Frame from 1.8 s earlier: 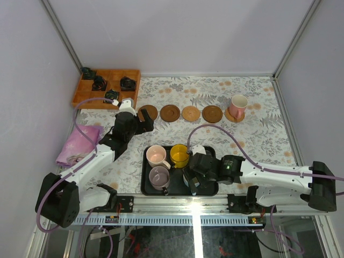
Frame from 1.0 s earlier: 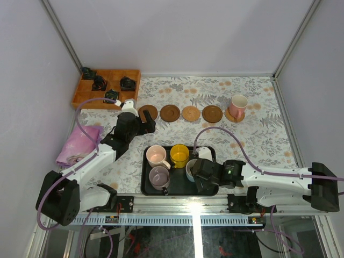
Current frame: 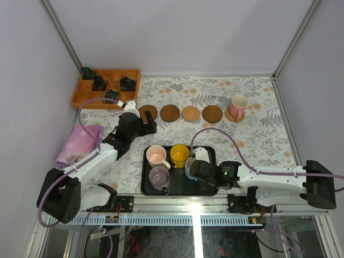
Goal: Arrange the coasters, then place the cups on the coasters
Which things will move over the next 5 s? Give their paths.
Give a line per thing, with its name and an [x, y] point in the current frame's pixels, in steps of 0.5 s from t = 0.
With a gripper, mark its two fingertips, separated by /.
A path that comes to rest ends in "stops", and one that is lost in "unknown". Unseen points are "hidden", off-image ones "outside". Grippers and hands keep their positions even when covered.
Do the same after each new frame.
light blue mug: [194, 169] hidden hidden hidden hidden hidden hidden hidden hidden [216, 106] [216, 106]
robot's right gripper: [199, 182]/[201, 181] [208, 171]/[210, 170] [216, 139]/[218, 139] [211, 121]/[213, 121] [213, 117]/[215, 117] [213, 118]/[215, 118] [214, 119]/[216, 119] [213, 119]/[215, 119] [211, 123]/[220, 123] [212, 115]/[223, 115] [213, 111]/[225, 112]

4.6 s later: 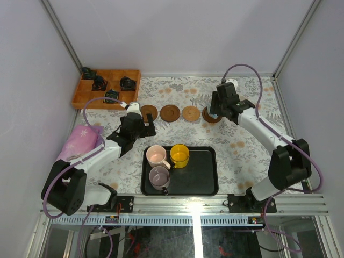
robot's left gripper: [137, 129]/[154, 127] [136, 129]/[154, 127] [136, 129]/[154, 127] [136, 129]/[154, 127] [137, 128]/[154, 126] [139, 129]/[156, 128] [140, 131]/[158, 130] [141, 131]/[159, 131] stops
robot's right gripper: [213, 110]/[225, 111] [213, 112]/[224, 113] [212, 118]/[223, 119] [186, 139]/[203, 135] [178, 153]/[195, 147] [174, 159]/[192, 154] [170, 155]/[188, 150] [169, 159]/[187, 154] [176, 163]/[194, 157] [179, 157]/[198, 152] [178, 158]/[197, 156]

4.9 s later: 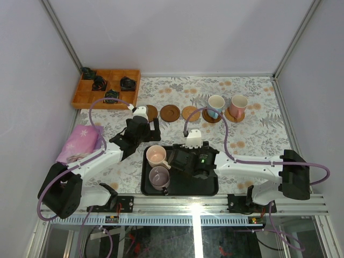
yellow mug: hidden hidden hidden hidden [195, 161] [195, 162] [196, 159] [196, 157] [192, 148] [191, 128] [188, 113]
robot's right gripper: [180, 158]/[199, 156] [176, 158]/[195, 156] [180, 158]/[199, 156] [189, 166]/[208, 163] [196, 174]/[213, 172] [191, 176]/[204, 174] [195, 173]/[205, 171] [198, 170]/[200, 169] [197, 167]/[199, 166] [195, 140]/[198, 140] [185, 121]/[187, 121]

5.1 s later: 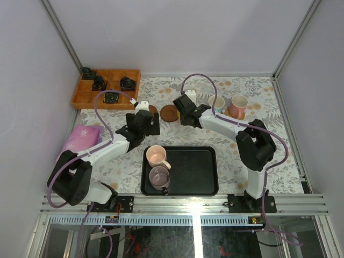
robot's right gripper: [186, 120]/[188, 120] [191, 117]/[193, 117] [191, 117]/[193, 117] [192, 117]/[194, 117] [191, 118]/[194, 117] [188, 122]/[195, 122] [189, 120]/[197, 119] [191, 116]/[194, 116] [191, 117]/[193, 117] [191, 118]/[193, 118] [188, 120]/[197, 119]

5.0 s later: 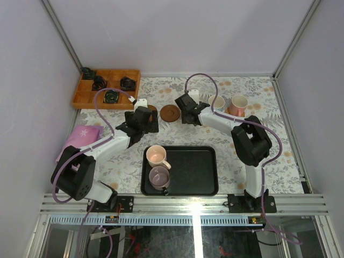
pale peach mug: [157, 156] [157, 156] [158, 157] [159, 157] [159, 157] [159, 157] [166, 157] [185, 156] [193, 159] [195, 160] [196, 160]
robot's left gripper: [136, 126]/[154, 124] [131, 130]/[150, 127] [133, 151]/[151, 146] [134, 156]/[152, 151] [134, 155]/[151, 149] [131, 156]/[148, 148] [131, 156]/[149, 149] [141, 148]/[160, 146] [158, 144]/[175, 149] [169, 150]/[185, 161] [179, 159]/[194, 171]
robot's right gripper: [188, 120]/[197, 119] [189, 114]/[201, 113] [177, 134]/[186, 129] [173, 144]/[180, 138] [162, 147]/[168, 141] [160, 154]/[165, 147] [164, 148]/[164, 148] [193, 150]/[193, 150] [199, 154]/[203, 153] [200, 153]/[213, 152] [217, 138]/[230, 140]

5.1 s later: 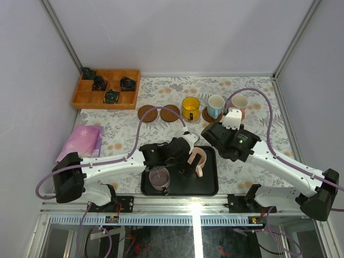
pale peach mug: [196, 160] [196, 160] hidden [196, 158] [196, 158] [196, 158] [195, 154] [189, 144] [172, 125] [163, 112] [167, 106]
robot's left gripper: [180, 159]/[195, 170] [186, 158]/[202, 168] [188, 158]/[206, 166] [180, 162]/[196, 168] [180, 164]/[191, 169] [184, 167]/[191, 171] [186, 166]/[188, 167] [181, 156]/[183, 157] [168, 140]/[170, 140] [162, 124]/[163, 124] [163, 115]/[165, 115]
robot's right gripper: [219, 137]/[233, 139] [223, 137]/[237, 139] [227, 138]/[240, 140] [227, 136]/[240, 139] [225, 137]/[237, 139] [225, 137]/[237, 139] [224, 138]/[236, 140] [220, 135]/[231, 137] [218, 132]/[224, 133] [218, 125]/[225, 126] [218, 122]/[225, 123]

